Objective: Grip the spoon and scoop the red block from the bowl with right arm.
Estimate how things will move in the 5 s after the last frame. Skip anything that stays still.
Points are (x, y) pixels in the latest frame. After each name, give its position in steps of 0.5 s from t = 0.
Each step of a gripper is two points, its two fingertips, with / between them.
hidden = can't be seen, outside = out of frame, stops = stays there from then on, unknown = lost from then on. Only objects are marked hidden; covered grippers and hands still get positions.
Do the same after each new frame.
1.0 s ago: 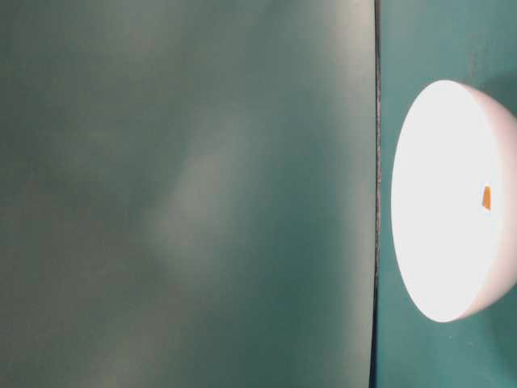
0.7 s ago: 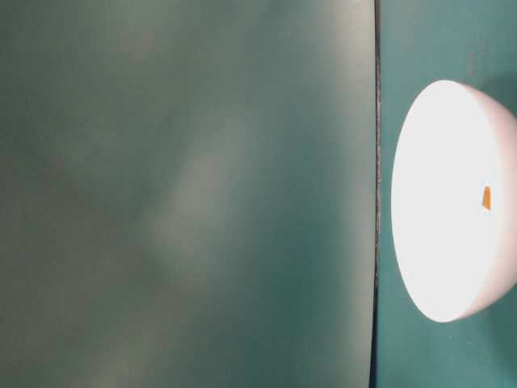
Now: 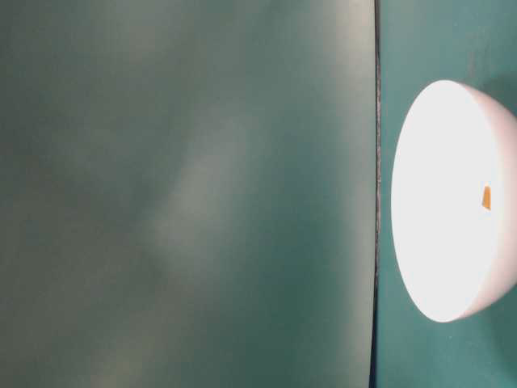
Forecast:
pink spoon: hidden hidden hidden hidden hidden hidden (463, 88) (392, 147) (420, 130) (431, 154) (442, 180)
red block: (491, 198) (491, 198) (491, 198) (491, 198) (491, 198) (491, 198) (491, 198) (491, 198) (491, 198) (483, 223) (475, 249)
black gripper: outside outside outside outside outside outside outside (341, 51)/(348, 38) (344, 62)/(350, 50) (360, 91)/(366, 79) (376, 122)/(383, 108)

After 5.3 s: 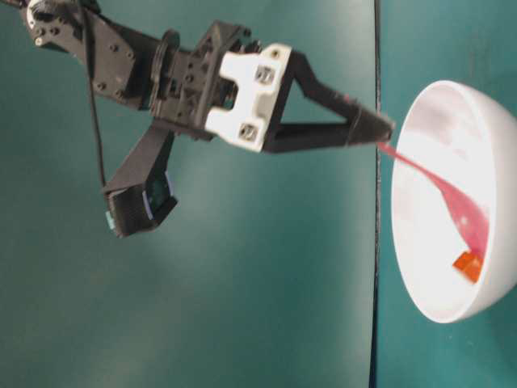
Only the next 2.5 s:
pink spoon: (448, 196) (435, 206) (423, 216) (402, 178) (320, 169) (242, 171)
red block: (469, 266) (453, 273) (438, 279) (408, 231) (318, 219) (237, 222)
black gripper: (387, 141)/(393, 127) (380, 148)/(387, 134) (372, 155)/(380, 142) (360, 100)/(368, 88) (286, 80)/(295, 69) (209, 80)/(219, 69)

